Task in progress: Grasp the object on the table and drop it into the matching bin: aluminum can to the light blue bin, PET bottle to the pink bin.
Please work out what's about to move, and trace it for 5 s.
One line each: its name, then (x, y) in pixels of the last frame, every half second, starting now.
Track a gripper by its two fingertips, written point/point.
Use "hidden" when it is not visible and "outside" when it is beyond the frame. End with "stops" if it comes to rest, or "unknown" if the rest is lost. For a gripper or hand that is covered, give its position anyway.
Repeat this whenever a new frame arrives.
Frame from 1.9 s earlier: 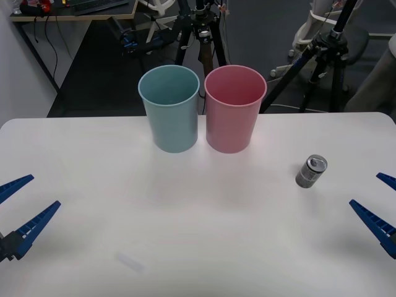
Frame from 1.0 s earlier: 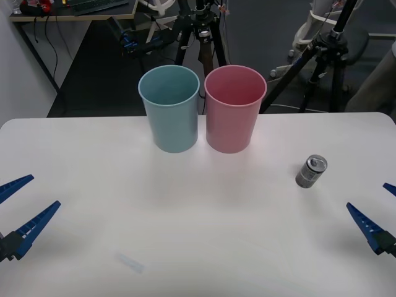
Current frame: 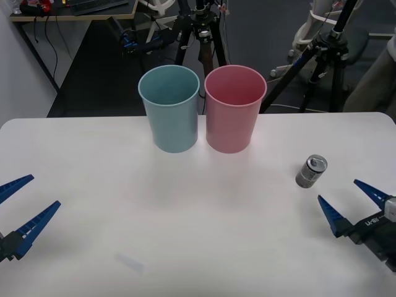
silver and black aluminum can: (311, 171) (311, 171) (311, 171) (311, 171) (311, 171) (311, 171) (311, 171) (311, 171) (311, 170) (315, 164) (295, 134)
right gripper: (319, 196)/(355, 181) (302, 188)/(336, 173) (296, 179)/(331, 166) (293, 175)/(327, 162) (289, 171)/(324, 159) (286, 168)/(320, 155) (292, 166)/(318, 157) (299, 164)/(315, 158) (300, 163)/(315, 157) (302, 158)/(319, 152) (281, 127)/(301, 121)

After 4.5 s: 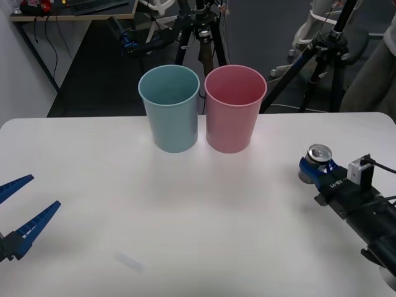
silver and black aluminum can: (315, 164) (293, 132) (271, 99) (244, 72) (208, 56) (184, 44) (176, 44) (171, 46) (168, 73) (165, 100) (165, 100)
right gripper: (302, 158)/(319, 152) (279, 125)/(300, 118) (256, 92)/(280, 85) (229, 65)/(254, 58) (192, 48)/(216, 41) (170, 37)/(191, 30) (162, 39)/(182, 32) (157, 41)/(177, 34) (151, 41)/(181, 32) (146, 41)/(188, 28) (159, 43)/(203, 28)

